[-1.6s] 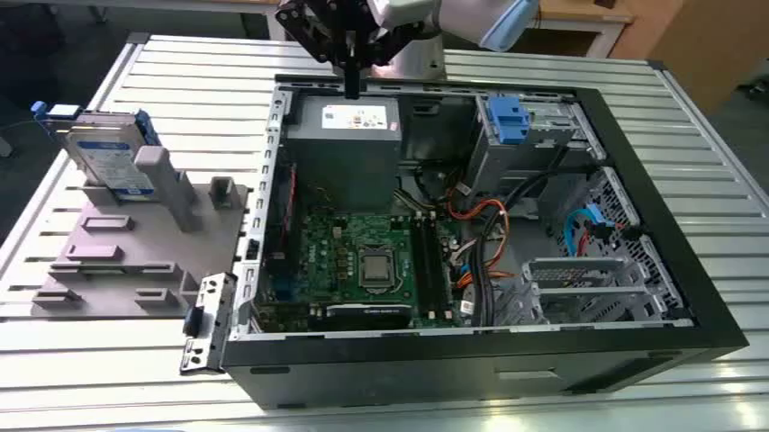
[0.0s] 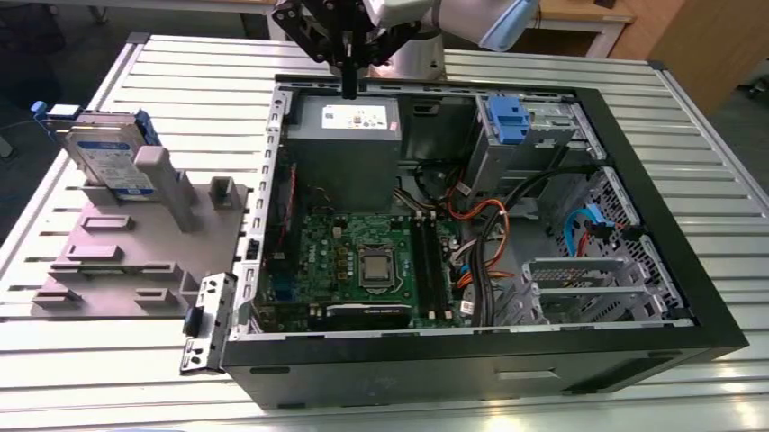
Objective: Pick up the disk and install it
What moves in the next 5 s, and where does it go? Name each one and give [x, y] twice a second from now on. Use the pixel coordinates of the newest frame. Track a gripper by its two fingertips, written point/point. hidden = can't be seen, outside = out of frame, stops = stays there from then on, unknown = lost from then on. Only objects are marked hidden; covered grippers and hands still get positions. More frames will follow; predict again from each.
black robot gripper: [346, 98]/[353, 98] [342, 98]/[349, 98] [337, 98]/[345, 98] [333, 98]/[340, 98] [329, 98]/[336, 98] [326, 98]/[333, 98] [320, 98]/[327, 98] [315, 98]/[322, 98] [310, 97]/[318, 97] [306, 97]/[313, 97] [301, 97]/[309, 97]

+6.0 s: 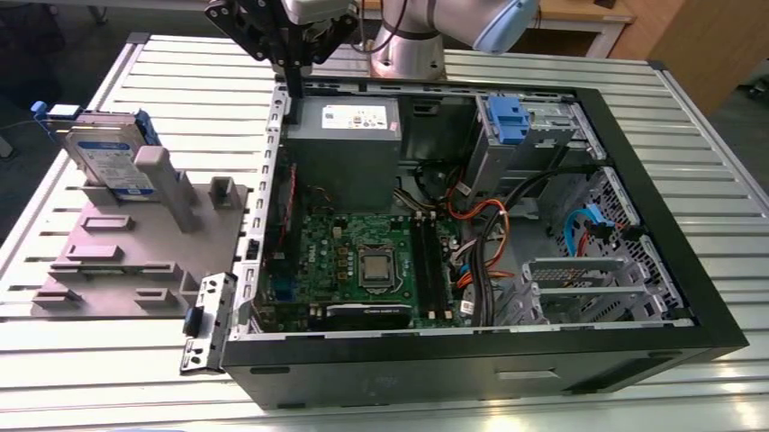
black robot gripper: [292, 97]/[300, 97] [290, 97]/[298, 97] [278, 97]/[286, 97] [265, 97]/[273, 97] [251, 97]/[260, 97] [240, 97]/[248, 98] [228, 97]/[236, 98] [217, 97]/[225, 98] [208, 97]/[217, 98] [205, 97]/[213, 98] [198, 94]/[206, 95]

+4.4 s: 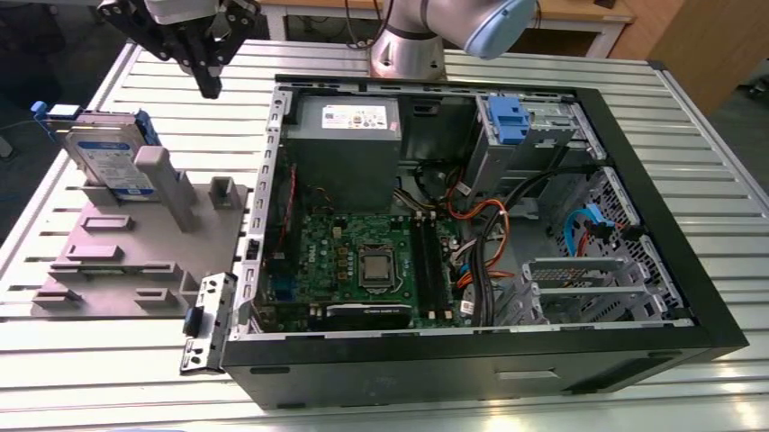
black robot gripper: [205, 97]/[214, 98] [201, 95]/[209, 96] [187, 94]/[196, 95] [175, 94]/[184, 95] [169, 94]/[177, 95] [163, 94]/[171, 95] [156, 94]/[165, 95] [150, 95]/[159, 96] [148, 95]/[156, 96] [143, 95]/[152, 96] [137, 95]/[145, 96]

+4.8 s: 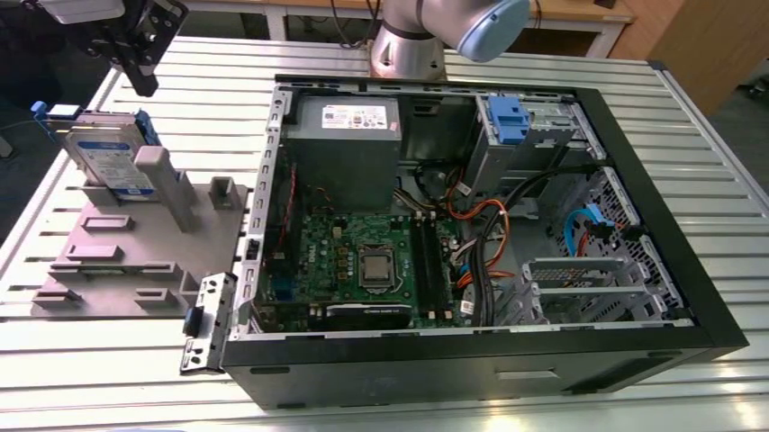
black robot gripper: [141, 95]/[149, 96] [131, 95]/[140, 96] [122, 96]/[131, 97] [115, 96]/[123, 97] [109, 97]/[118, 98] [104, 98]/[113, 99] [99, 98]/[108, 99] [93, 99]/[102, 101] [87, 101]/[95, 102] [82, 103]/[90, 104] [79, 105]/[87, 106]

